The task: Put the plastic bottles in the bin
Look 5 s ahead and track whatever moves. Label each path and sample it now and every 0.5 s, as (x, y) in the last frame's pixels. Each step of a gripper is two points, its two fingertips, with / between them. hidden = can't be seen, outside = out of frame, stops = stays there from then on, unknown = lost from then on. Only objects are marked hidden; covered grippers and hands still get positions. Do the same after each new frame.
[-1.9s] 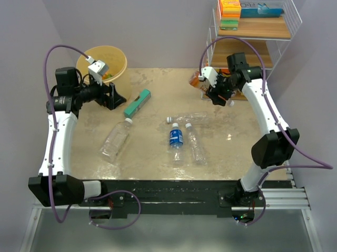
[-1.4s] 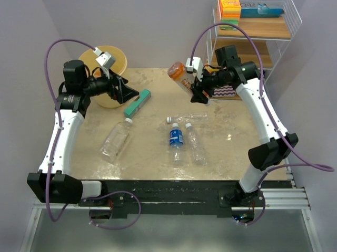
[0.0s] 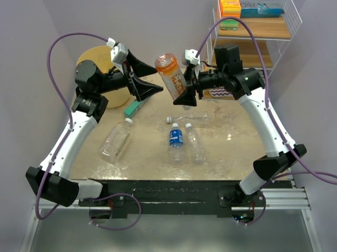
orange-labelled plastic bottle: (174, 80) (170, 83) (166, 86) (166, 87) (153, 80) (136, 69) (112, 50) (100, 44) (96, 51) (95, 60) (95, 63)
robot's left gripper: (157, 70)/(163, 87) (166, 71)/(169, 86) (170, 71)/(170, 86) (171, 74)/(171, 83) (166, 73)/(167, 82) (136, 57)/(140, 64) (104, 33)/(114, 38) (91, 32)/(102, 33) (90, 42)/(101, 42) (89, 49)/(100, 50) (89, 49)/(99, 50)
robot's right gripper: (173, 102)/(174, 88) (171, 106)/(171, 92) (168, 108)/(168, 95) (167, 108)/(167, 95) (171, 112)/(174, 93) (176, 112)/(181, 91) (181, 113)/(189, 94) (184, 117)/(192, 98) (190, 117)/(199, 99) (196, 119)/(206, 103) (195, 119)/(205, 103)

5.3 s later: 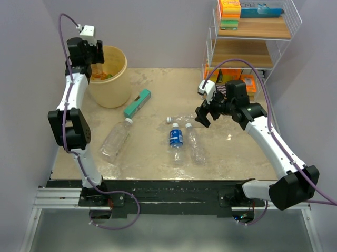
orange-labelled plastic bottle: (96, 64) (100, 67) (104, 68) (106, 69) (108, 69) stops
robot's left gripper: (90, 51)/(103, 53) (89, 52)/(107, 55) (86, 49)/(105, 51) (83, 38)/(104, 44) (95, 55)/(114, 65) (101, 81)/(117, 93) (104, 114)/(118, 125) (105, 127)/(118, 136) (109, 132)/(122, 141) (109, 135)/(123, 143) (109, 137)/(123, 145)
robot's right gripper: (195, 119)/(205, 103) (196, 119)/(206, 103) (196, 119)/(206, 103) (196, 119)/(207, 103) (199, 118)/(210, 102) (200, 119)/(209, 103) (199, 119)/(209, 103) (200, 121)/(209, 106) (200, 123)/(210, 107) (201, 125)/(211, 110) (202, 125)/(212, 110)

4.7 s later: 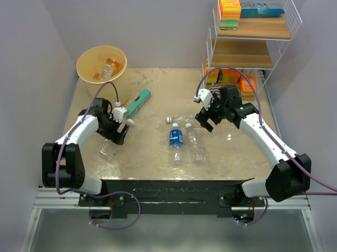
large clear plastic bottle: (115, 140) (114, 140) (115, 133) (115, 104) (111, 72) (104, 49) (96, 44) (93, 49) (93, 52) (95, 55) (97, 58)
robot's left gripper: (109, 136)/(123, 144) (109, 137)/(122, 145) (110, 131)/(122, 139) (111, 103)/(124, 112) (106, 61)/(122, 72) (96, 40)/(115, 47) (86, 42)/(105, 44) (80, 49)/(98, 48) (84, 55)/(101, 54) (85, 58)/(103, 57) (88, 62)/(104, 61)

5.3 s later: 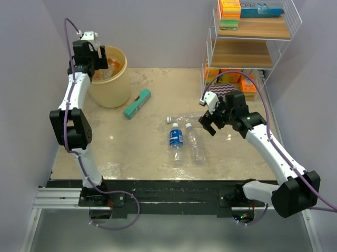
robot's left gripper: (88, 63)/(105, 62) (84, 60)/(103, 59) (81, 57)/(100, 56) (76, 53)/(96, 52) (72, 46)/(94, 45) (74, 47)/(97, 51) (90, 69)/(109, 79) (97, 86)/(114, 98) (100, 95)/(116, 107) (101, 98)/(116, 111) (101, 100)/(116, 112)
robot's right gripper: (204, 127)/(215, 112) (204, 127)/(215, 111) (204, 127)/(215, 111) (204, 127)/(215, 111) (205, 127)/(217, 111) (206, 127)/(217, 112) (206, 118)/(216, 102) (204, 115)/(213, 99) (202, 119)/(207, 102) (200, 125)/(204, 109) (199, 124)/(203, 110)

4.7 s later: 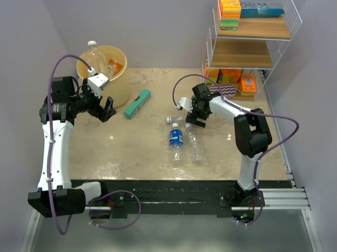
small clear plastic bottle: (189, 119) (186, 115) (183, 108) (177, 92) (172, 83) (169, 84) (168, 85) stops
robot's left gripper: (101, 99)/(116, 111) (101, 101)/(116, 114) (104, 103)/(118, 115) (113, 99)/(125, 110) (126, 92)/(135, 103) (140, 80)/(147, 94) (152, 79)/(155, 94) (159, 79)/(161, 94) (164, 77)/(166, 92) (166, 77)/(167, 87) (166, 77)/(167, 87)
robot's right gripper: (200, 125)/(203, 109) (199, 123)/(202, 112) (198, 118)/(202, 107) (192, 106)/(198, 95) (184, 100)/(190, 89) (180, 104)/(184, 92) (179, 106)/(181, 94) (178, 107)/(180, 96) (177, 108)/(178, 97) stops

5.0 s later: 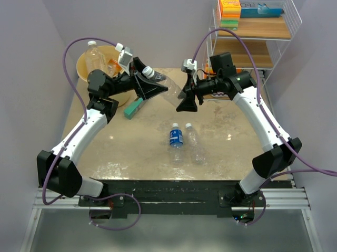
small clear plastic bottle: (166, 87) (166, 87) (151, 75) (134, 66) (115, 58) (104, 57) (98, 52) (99, 54) (102, 57) (105, 58) (107, 57)
robot's left gripper: (166, 77)/(167, 87) (164, 77)/(167, 85) (147, 65)/(152, 73) (128, 55)/(135, 61) (107, 49)/(116, 53) (95, 48)/(105, 50) (87, 43)/(98, 44) (88, 47)/(99, 47) (93, 49)/(103, 48) (95, 49)/(106, 49) (99, 44)/(110, 44)
robot's right gripper: (176, 110)/(178, 98) (178, 111)/(180, 94) (181, 112)/(186, 94) (182, 113)/(188, 95) (183, 113)/(189, 96) (183, 114)/(189, 97) (183, 114)/(189, 97) (183, 113)/(190, 96) (184, 114)/(191, 97) stops

